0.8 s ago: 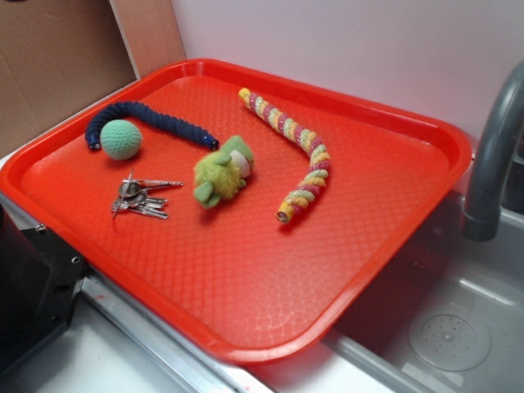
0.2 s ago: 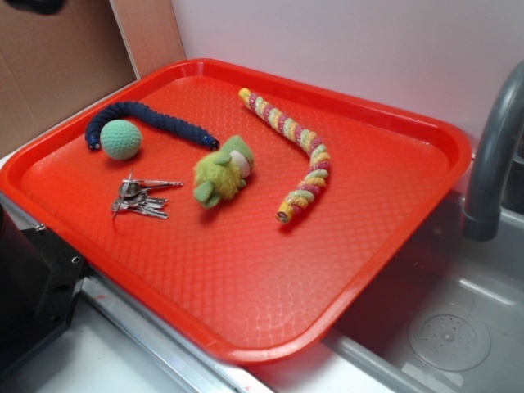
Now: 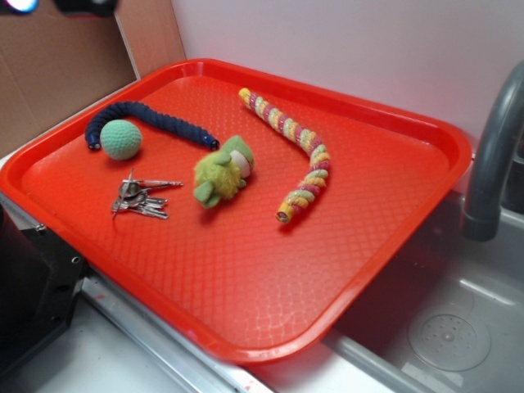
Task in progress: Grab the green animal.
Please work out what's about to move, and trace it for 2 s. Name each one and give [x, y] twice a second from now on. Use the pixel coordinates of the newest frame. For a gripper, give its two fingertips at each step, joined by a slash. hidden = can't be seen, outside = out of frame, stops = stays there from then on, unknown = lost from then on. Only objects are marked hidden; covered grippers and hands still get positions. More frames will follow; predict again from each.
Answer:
green plush animal: [224, 171] [224, 171] [224, 171] [231, 169] [233, 158]
robot's right gripper: [28, 12]/[92, 13] [118, 77]/[190, 67] [181, 123]/[246, 121] [204, 170]/[264, 176] [227, 168]/[269, 173]

